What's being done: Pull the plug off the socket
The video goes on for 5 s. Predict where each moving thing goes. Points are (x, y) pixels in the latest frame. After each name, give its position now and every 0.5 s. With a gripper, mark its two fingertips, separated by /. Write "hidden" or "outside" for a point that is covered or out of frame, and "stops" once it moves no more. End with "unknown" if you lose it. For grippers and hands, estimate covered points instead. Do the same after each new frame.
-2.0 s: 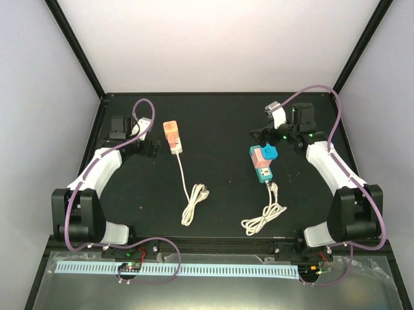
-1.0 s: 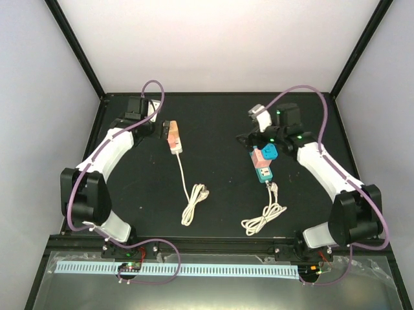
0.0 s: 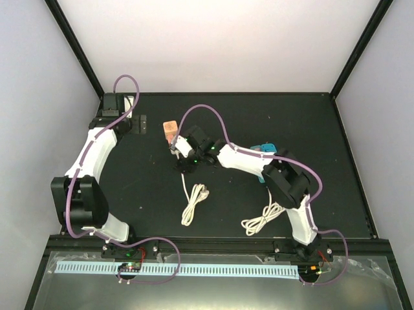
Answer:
white power strip: (174, 140) (174, 140) (174, 140) (176, 142) (180, 144) (182, 145) (183, 146) (182, 148) (183, 161) (188, 172) (190, 180)
orange cube plug: (171, 129) (171, 129) (171, 129) (173, 131) (176, 134) (180, 135) (182, 136) (181, 139) (181, 155) (186, 167) (188, 174)
small pink plug: (172, 141) (172, 141) (172, 141) (175, 142) (181, 145) (186, 146) (188, 147) (188, 149) (193, 161) (199, 170) (202, 176)
left gripper: (148, 118)/(148, 133) (146, 118)/(146, 133) (147, 118)/(146, 133) (152, 117)/(151, 128) (162, 112)/(161, 115) (170, 108)/(169, 110) (181, 116)/(180, 118) (180, 131)/(178, 132) (176, 150)/(174, 152) (179, 162)/(177, 164) (179, 165)/(177, 167)
right gripper: (175, 167)/(188, 172) (174, 165)/(183, 172) (178, 169)/(182, 172) (190, 169)/(193, 171) (202, 167)/(204, 169) (206, 167)/(209, 169) (210, 168)/(212, 170) (211, 168)/(214, 170) (222, 169)/(224, 171) (230, 175)/(231, 177) (230, 180)/(232, 184)

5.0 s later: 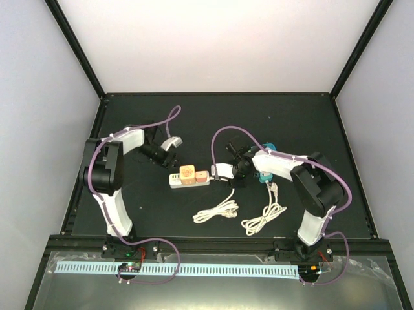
left gripper: (180, 167)/(178, 169) (172, 147)/(171, 149) (170, 149)/(159, 161) (180, 170)/(177, 179) (185, 173)/(183, 183) (188, 172)/(187, 183) (190, 172)/(188, 182) (190, 172)/(189, 182) (189, 172)/(188, 182) stops
right gripper: (231, 180)/(233, 184) (218, 174)/(225, 180) (202, 168)/(214, 173) (200, 175)/(209, 179) (203, 175)/(207, 183) (203, 174)/(204, 184) (202, 173)/(201, 183) (200, 174)/(199, 183) (198, 174)/(197, 183) stops

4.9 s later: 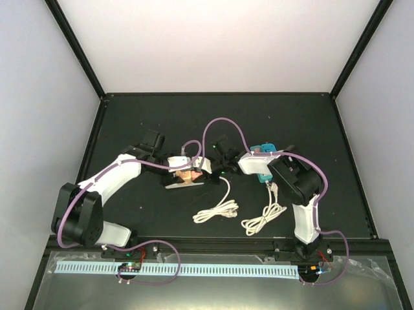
orange cube plug: (184, 174) (187, 176) (188, 176) (188, 176) (188, 176) (188, 176) (187, 175) (181, 164) (167, 137) (149, 121) (147, 120)
left gripper: (186, 171)/(184, 181) (189, 172)/(188, 183) (190, 172)/(188, 183) (191, 172)/(189, 183) (191, 172)/(190, 183) (191, 172)/(191, 183) (190, 171)/(189, 182) (185, 159)/(184, 170) (170, 133)/(168, 140) (151, 117)/(150, 122) (148, 116)/(147, 121)
right gripper: (194, 173)/(193, 181) (202, 174)/(201, 185) (200, 174)/(199, 183) stops

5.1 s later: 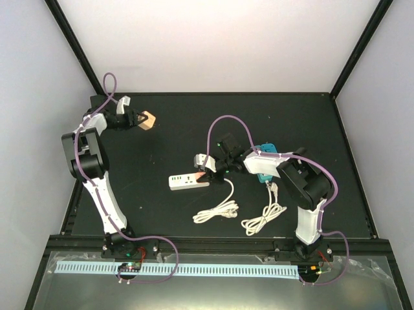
orange cube plug: (146, 120) (144, 122) (142, 123) (136, 124) stops
left gripper: (148, 116)/(147, 121) (146, 117)/(145, 122) (144, 117)/(142, 122) (141, 118)/(139, 123) (145, 125)/(142, 130) (153, 138)/(150, 143) (171, 166)/(169, 172) (183, 177)/(180, 185) (188, 176)/(185, 187) stops

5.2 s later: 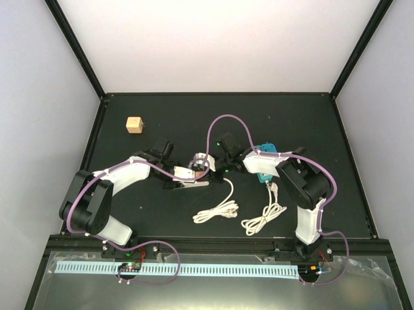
small pink plug: (201, 177) (201, 177) (201, 176) (202, 175) (202, 174) (202, 173) (203, 166) (202, 149) (201, 128) (204, 131) (204, 131)
left gripper: (190, 176)/(188, 187) (190, 176)/(188, 187) (190, 175)/(188, 186) (191, 175)/(188, 186) (191, 174)/(189, 185) (191, 174)/(189, 185) (192, 166)/(188, 178) (192, 150)/(191, 162) (192, 133)/(195, 144) (200, 131)/(202, 145) (204, 131)/(204, 142)
right gripper: (198, 174)/(197, 181) (198, 173)/(197, 181) (199, 173)/(197, 180) (199, 172)/(198, 179) (199, 171)/(198, 178) (199, 169)/(198, 177) (200, 163)/(199, 170) (199, 145)/(199, 152) (197, 124)/(200, 130) (201, 125)/(204, 131) (201, 125)/(204, 132)

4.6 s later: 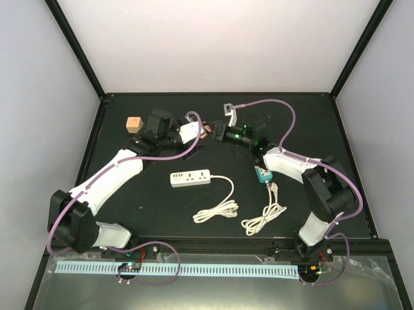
small pink plug: (204, 131) (204, 131) (204, 132) (186, 134) (165, 137) (145, 143) (135, 151) (132, 152) stops
left gripper: (202, 132)/(204, 146) (204, 130)/(204, 141) (206, 129)/(205, 136) (188, 131)/(187, 139) (168, 134)/(165, 142) (149, 140)/(146, 148) (138, 149)/(134, 156) (136, 150)/(132, 157) (139, 151)/(134, 160) (140, 149)/(134, 158) (141, 148)/(134, 157)
right gripper: (201, 125)/(204, 131) (201, 126)/(204, 132) (202, 127)/(204, 133) (202, 128)/(205, 134) (202, 130)/(206, 135) (203, 134)/(207, 138) (204, 143)/(207, 146) (202, 153)/(206, 155) (198, 162)/(203, 164) (197, 170)/(198, 178) (196, 168)/(195, 178)

